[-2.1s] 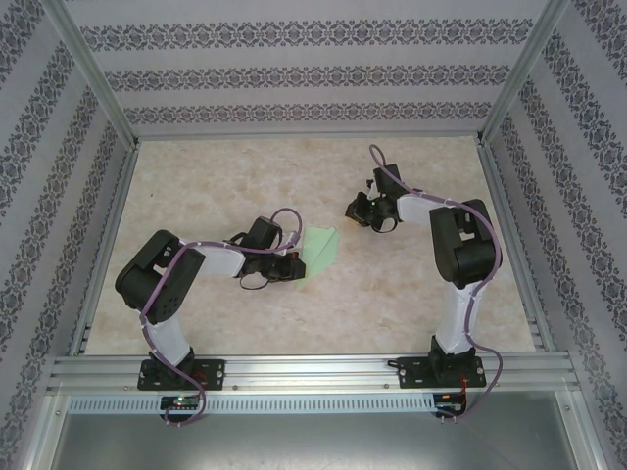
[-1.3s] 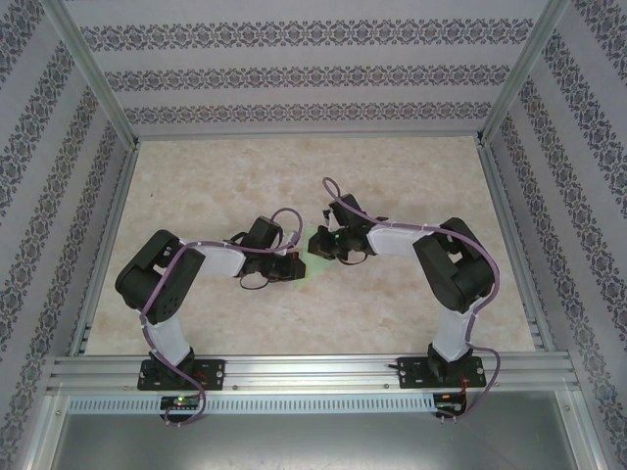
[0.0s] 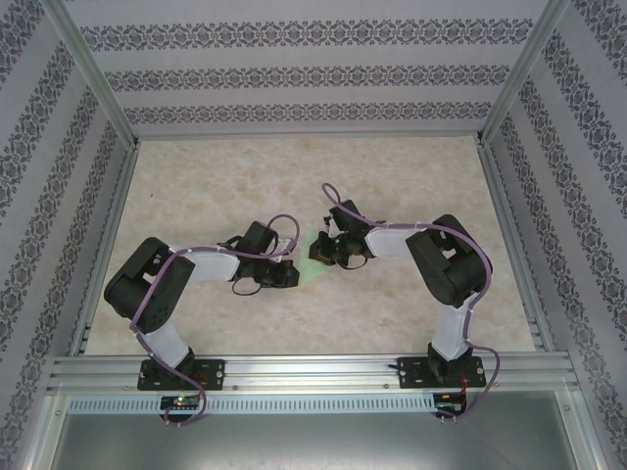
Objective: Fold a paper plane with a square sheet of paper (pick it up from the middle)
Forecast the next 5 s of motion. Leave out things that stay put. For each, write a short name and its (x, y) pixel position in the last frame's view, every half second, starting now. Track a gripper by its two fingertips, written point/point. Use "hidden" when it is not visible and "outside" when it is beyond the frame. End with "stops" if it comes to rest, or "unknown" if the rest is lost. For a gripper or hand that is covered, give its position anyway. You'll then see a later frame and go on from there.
robot's left gripper: (297, 287)/(298, 287) (294, 291)/(296, 291) (290, 297)/(292, 296) (284, 285)/(287, 284) (303, 257)/(305, 257) (301, 260)/(304, 260) (303, 261)/(305, 261) (303, 268)/(305, 268) stops
robot's right gripper: (311, 258)/(311, 259) (310, 259)/(311, 259) (311, 258)/(311, 258) (312, 252)/(316, 254) (334, 252)/(344, 258) (326, 259)/(336, 265) (324, 259)/(333, 265) (315, 252)/(325, 259) (312, 243)/(321, 250) (316, 252)/(325, 258) (316, 254)/(321, 257)

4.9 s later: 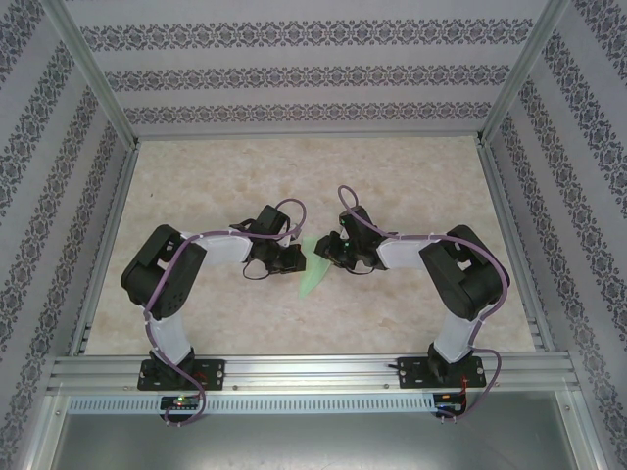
light green folded paper: (315, 261) (315, 261) (330, 253) (350, 254) (332, 263) (315, 268) stops
robot's left gripper: (302, 270)/(304, 270) (301, 270)/(304, 270) (291, 253)/(295, 252) (242, 245)/(247, 243) (201, 251)/(210, 247) (217, 253)/(228, 248) (257, 266)/(267, 263) (268, 269)/(278, 266) (270, 270)/(281, 268) (273, 275)/(285, 272) (284, 278)/(298, 273)
robot's right gripper: (316, 253)/(322, 257) (319, 255)/(320, 256) (334, 241)/(334, 241) (369, 232)/(369, 232) (311, 264)/(319, 259) (316, 259)/(328, 258) (331, 271)/(331, 271) (332, 270)/(332, 270) (326, 275)/(326, 275) stops

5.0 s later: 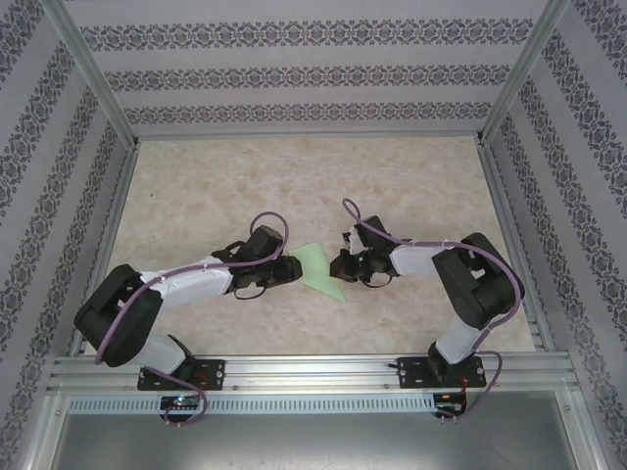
robot's left gripper: (284, 278)/(298, 273) (286, 276)/(300, 271) (278, 275)/(293, 268) (275, 280)/(290, 271) (278, 279)/(293, 270) (290, 278)/(302, 271) (292, 277)/(305, 269) (293, 278)/(305, 271) (295, 278)/(307, 270) (300, 275)/(309, 269) (307, 268)/(309, 267)

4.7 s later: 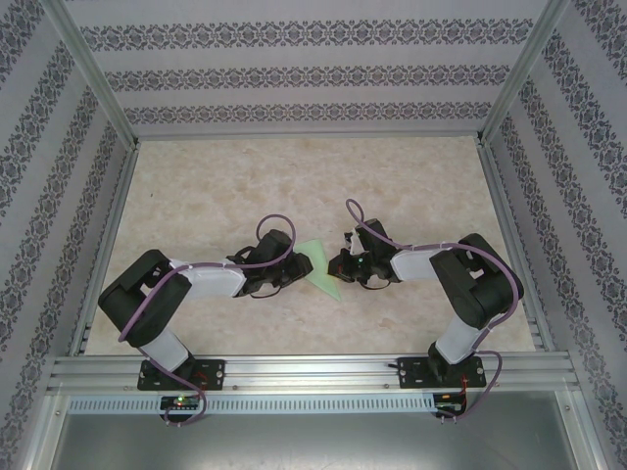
robot's left gripper: (302, 273)/(309, 268) (309, 266)/(309, 266) (310, 265)/(310, 264) (310, 266)/(311, 265) (310, 266)/(311, 265) (310, 266)/(311, 265) (310, 266)/(311, 265) (296, 261)/(312, 253) (291, 257)/(303, 251) (306, 261)/(314, 258) (315, 257)/(324, 254)
robot's right gripper: (327, 274)/(327, 274) (331, 272)/(332, 273) (334, 286)/(342, 285) (320, 293)/(328, 287) (319, 295)/(325, 290) (320, 290)/(324, 286) (323, 288)/(323, 288) (321, 285)/(321, 285) (321, 279)/(321, 279) stops

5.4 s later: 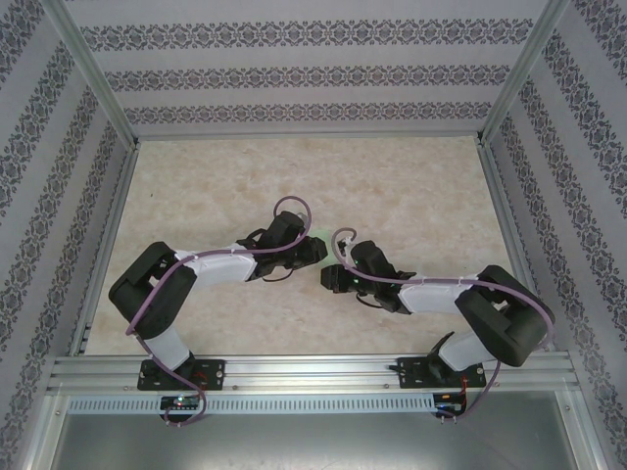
robot's left gripper: (316, 256)/(324, 253) (311, 254)/(320, 250) (290, 249)/(300, 244) (284, 255)/(294, 250) (291, 261)/(301, 257) (293, 261)/(303, 256) (296, 261)/(310, 255) (311, 253)/(323, 246) (323, 245)/(324, 244) (317, 254)/(317, 254) (319, 252)/(320, 252)
robot's right gripper: (320, 277)/(325, 277) (330, 270)/(342, 267) (328, 278)/(345, 269) (335, 252)/(339, 252) (337, 253)/(339, 253) (337, 257)/(339, 258) (340, 257)/(341, 257) (339, 257)/(341, 257) (337, 258)/(340, 259) (334, 256)/(342, 256) (326, 282)/(337, 274)

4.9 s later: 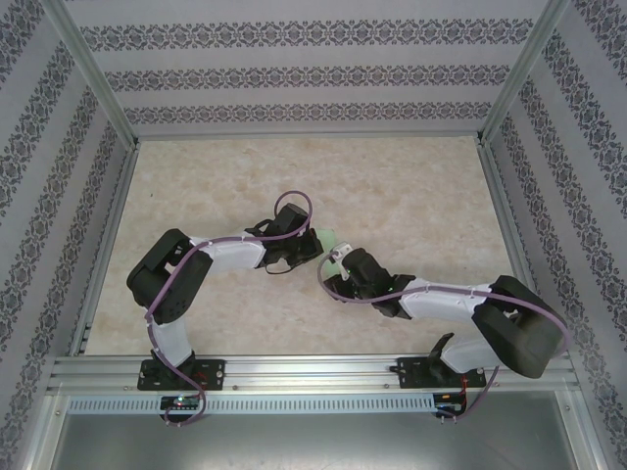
robot's left gripper: (319, 252)/(320, 252) (320, 252)/(321, 252) (320, 253)/(321, 252) (319, 253)/(321, 251) (303, 245)/(317, 236) (298, 244)/(307, 239) (309, 253)/(317, 249) (322, 251)/(329, 247) stops
robot's right gripper: (328, 282)/(340, 275) (326, 281)/(335, 273) (329, 281)/(333, 277) (331, 278)/(331, 278) (326, 280)/(326, 280) stops

